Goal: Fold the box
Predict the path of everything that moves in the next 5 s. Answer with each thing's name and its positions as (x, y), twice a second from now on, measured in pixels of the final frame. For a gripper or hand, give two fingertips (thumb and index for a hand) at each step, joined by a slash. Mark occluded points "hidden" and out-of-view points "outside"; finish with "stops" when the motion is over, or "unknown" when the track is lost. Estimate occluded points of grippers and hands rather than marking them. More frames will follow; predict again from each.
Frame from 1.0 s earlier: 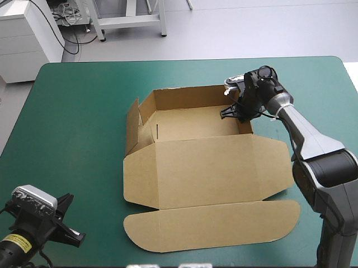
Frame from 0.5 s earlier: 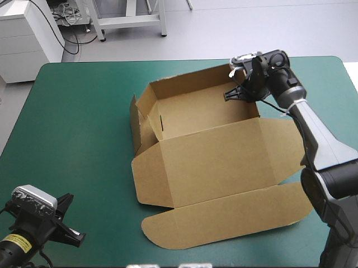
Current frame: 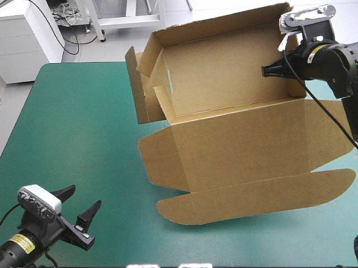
brown cardboard box: (236, 119) (237, 120) (237, 121) (237, 121) (237, 121) (236, 121) (230, 127) (214, 139) (202, 153) (198, 171) (196, 176)
left gripper: (74, 186)/(100, 202) (73, 148)/(99, 157) (73, 116)/(94, 122) (91, 101)/(106, 110) (144, 105)/(151, 110) (157, 92)/(158, 96) (149, 85)/(151, 91) (142, 89)/(148, 98) (137, 99)/(145, 108) (136, 122)/(140, 124) (137, 127)/(140, 128)
right gripper: (288, 74)/(293, 73) (287, 76)/(293, 75) (287, 77)/(293, 76) (287, 77)/(293, 76) (287, 77)/(293, 76) (284, 76)/(290, 75) (269, 80)/(274, 79) (246, 87)/(251, 86) (229, 97)/(234, 95) (226, 112)/(230, 111) (225, 120)/(229, 119)

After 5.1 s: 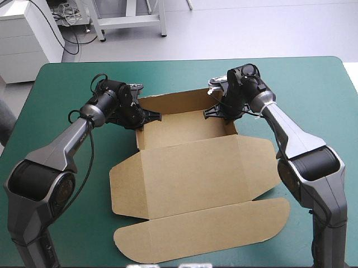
brown cardboard box: (196, 176) (199, 176) (199, 175) (199, 175) (199, 175) (199, 175) (216, 167) (261, 149) (309, 144) (319, 145) (319, 145)
left gripper: (138, 127)/(141, 128) (130, 132)/(150, 135) (128, 113)/(150, 114) (112, 88)/(121, 76) (65, 100)/(88, 98) (65, 172)/(80, 175) (71, 212)/(75, 215) (70, 215)/(74, 218) stops
right gripper: (225, 122)/(229, 121) (216, 121)/(236, 115) (217, 103)/(237, 98) (231, 84)/(251, 80) (236, 81)/(256, 77) (223, 98)/(241, 94) (242, 109)/(255, 106) (305, 104)/(311, 104) (357, 107)/(357, 108) outside outside
hand on the right: outside (6, 75)/(12, 79) (7, 70)/(11, 75) (22, 59)/(29, 59) outside (10, 65)/(15, 69) (3, 66)/(7, 70) (5, 65)/(10, 70) (11, 60)/(16, 65) (27, 42)/(35, 44) (68, 10)/(73, 12)
hand on the left: outside outside outside outside outside outside outside outside outside (33, 78)/(29, 83) (92, 44)/(87, 48)

